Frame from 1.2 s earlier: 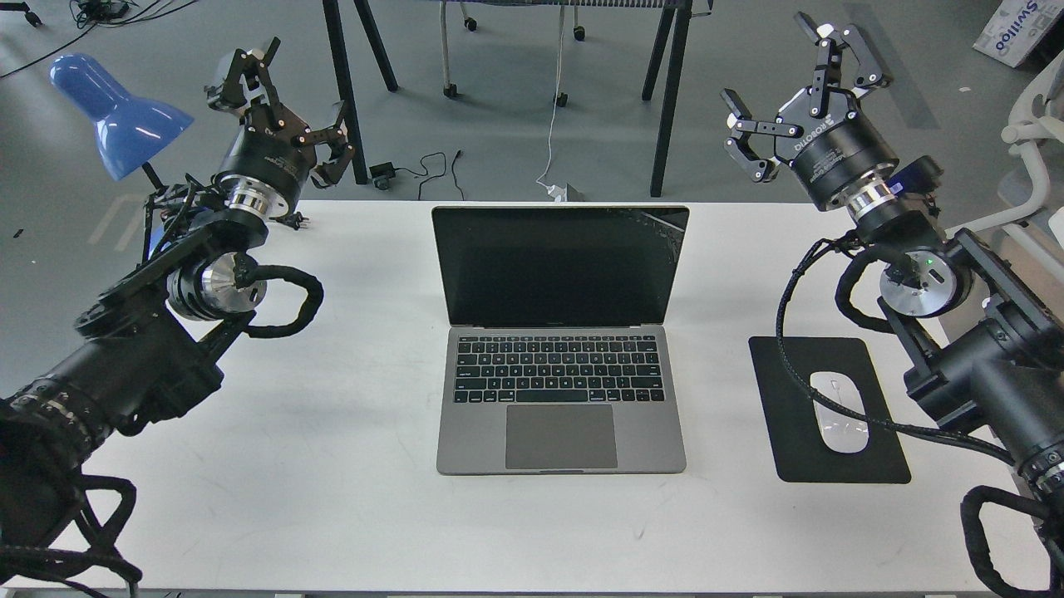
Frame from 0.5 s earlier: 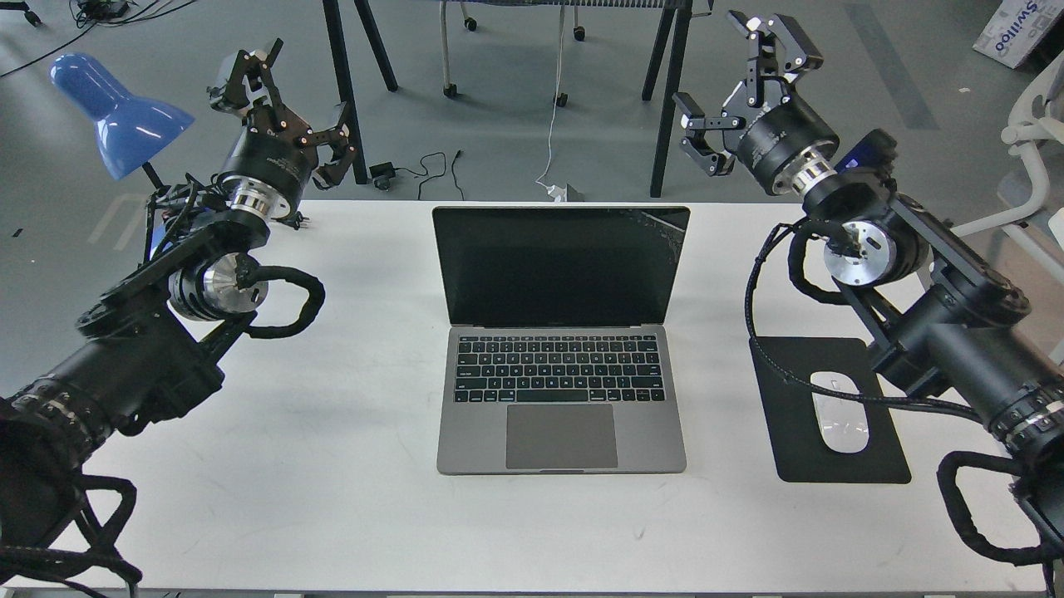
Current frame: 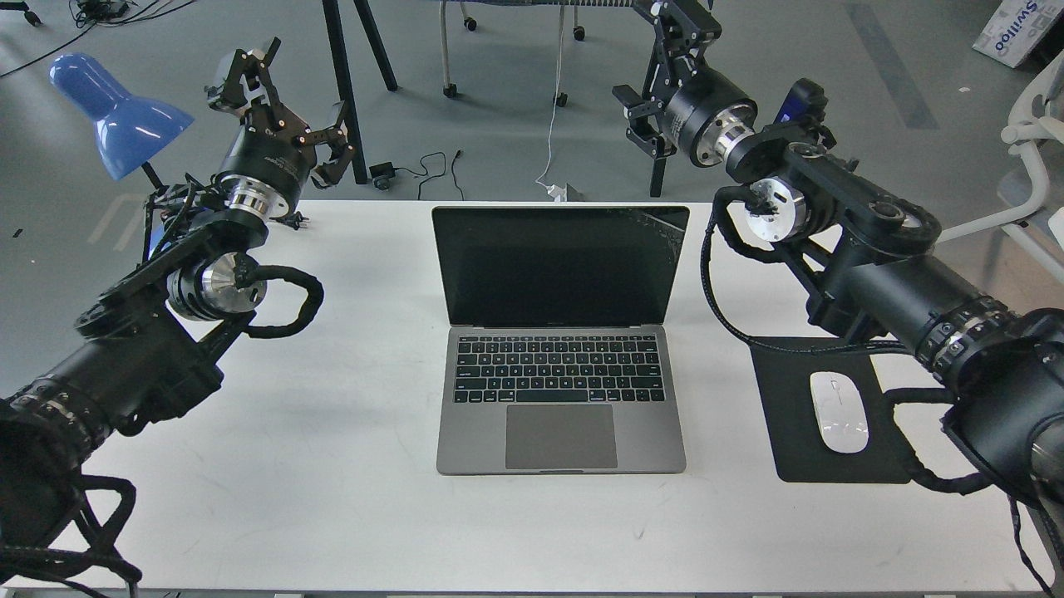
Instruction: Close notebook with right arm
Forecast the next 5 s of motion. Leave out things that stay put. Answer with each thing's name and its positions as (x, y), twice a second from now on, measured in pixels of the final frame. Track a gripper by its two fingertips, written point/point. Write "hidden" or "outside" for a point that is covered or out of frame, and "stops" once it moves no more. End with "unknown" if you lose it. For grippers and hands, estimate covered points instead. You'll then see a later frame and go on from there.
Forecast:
gray laptop: (560, 339) (560, 339) (560, 339) (560, 340) (560, 347) (561, 353) (562, 364) (562, 377) (562, 389) (562, 399) (562, 399)
robot's right gripper: (640, 5)/(619, 83) (641, 20)/(634, 94) (627, 36)/(627, 107) (606, 71)/(607, 141) (577, 113)/(586, 180) (565, 113)/(576, 180) (537, 146)/(557, 210) (549, 192)/(577, 250) (540, 217)/(571, 273) (529, 264)/(564, 315) (497, 311)/(535, 359)

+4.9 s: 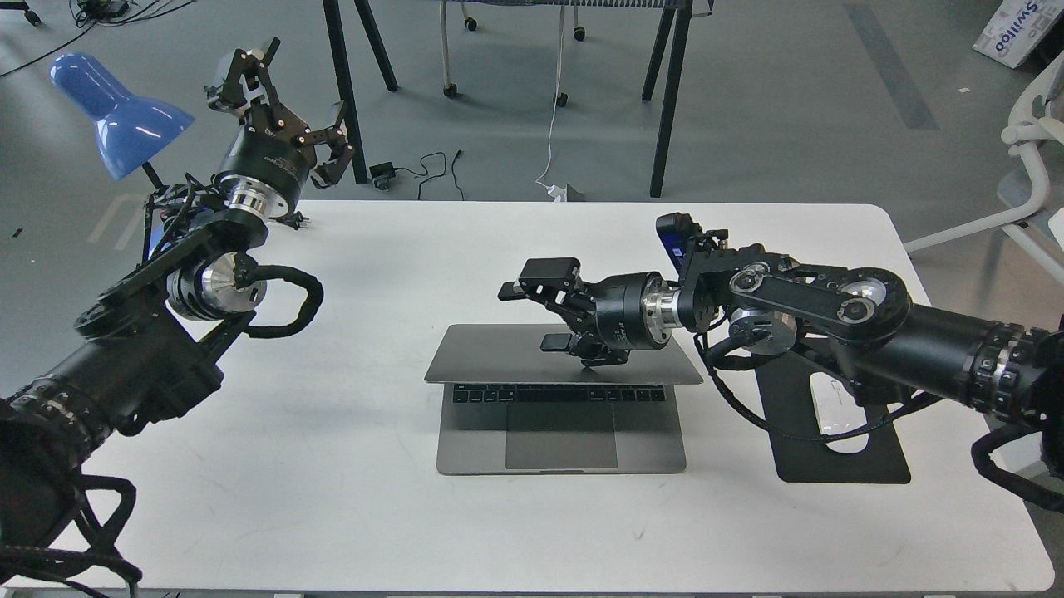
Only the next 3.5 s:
robot's right gripper: (505, 292)/(544, 340) (492, 348)/(530, 395) (518, 362)/(553, 410) (534, 353)/(567, 402) (521, 218)/(543, 277) (595, 11)/(576, 96) outside/(670, 47) (745, 18)/(678, 85)

